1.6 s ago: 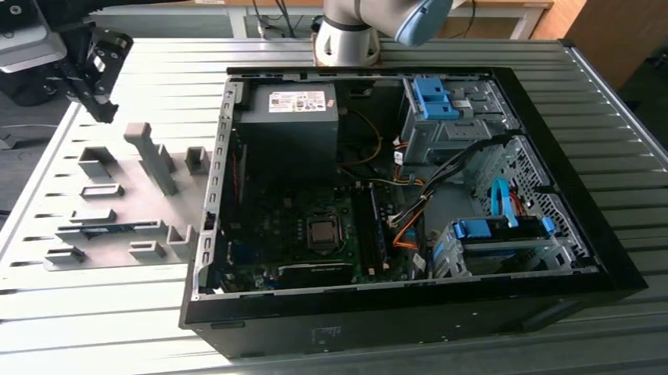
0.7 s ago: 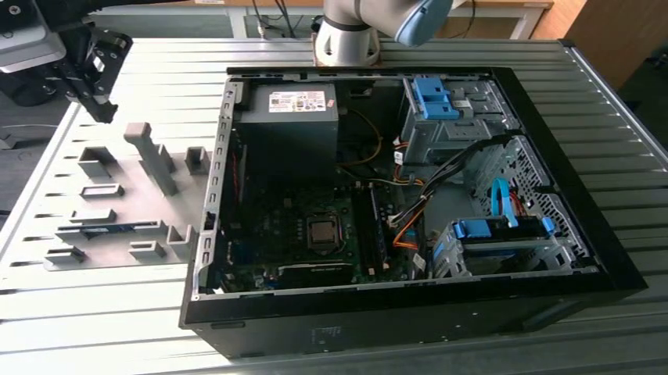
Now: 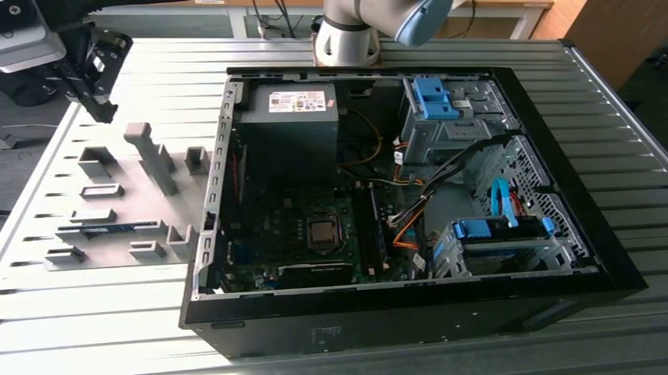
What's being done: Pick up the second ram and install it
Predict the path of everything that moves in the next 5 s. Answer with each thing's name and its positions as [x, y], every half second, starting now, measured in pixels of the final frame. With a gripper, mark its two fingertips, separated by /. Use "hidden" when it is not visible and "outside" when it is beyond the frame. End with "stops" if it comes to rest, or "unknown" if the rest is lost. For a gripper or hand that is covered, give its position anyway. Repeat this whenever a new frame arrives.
gripper: [112, 122]/[111, 122] [108, 122]/[108, 122] [104, 122]/[103, 122] [101, 122]/[100, 122] [99, 122]/[98, 122] [97, 122]/[96, 122] [95, 122]/[94, 122] [92, 122]/[92, 122] [88, 122]/[87, 122] [82, 122]/[82, 122] [77, 122]/[76, 122]

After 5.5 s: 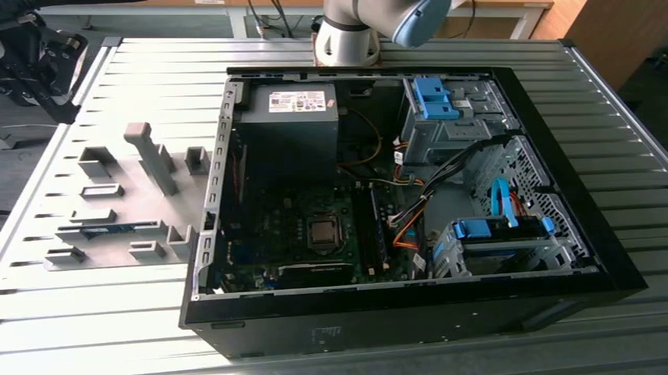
gripper: [75, 122]/[74, 122] [74, 122]/[73, 122] [71, 122]/[70, 122] [66, 122]/[65, 122] [61, 122]/[61, 122] [56, 122]/[55, 122] stops

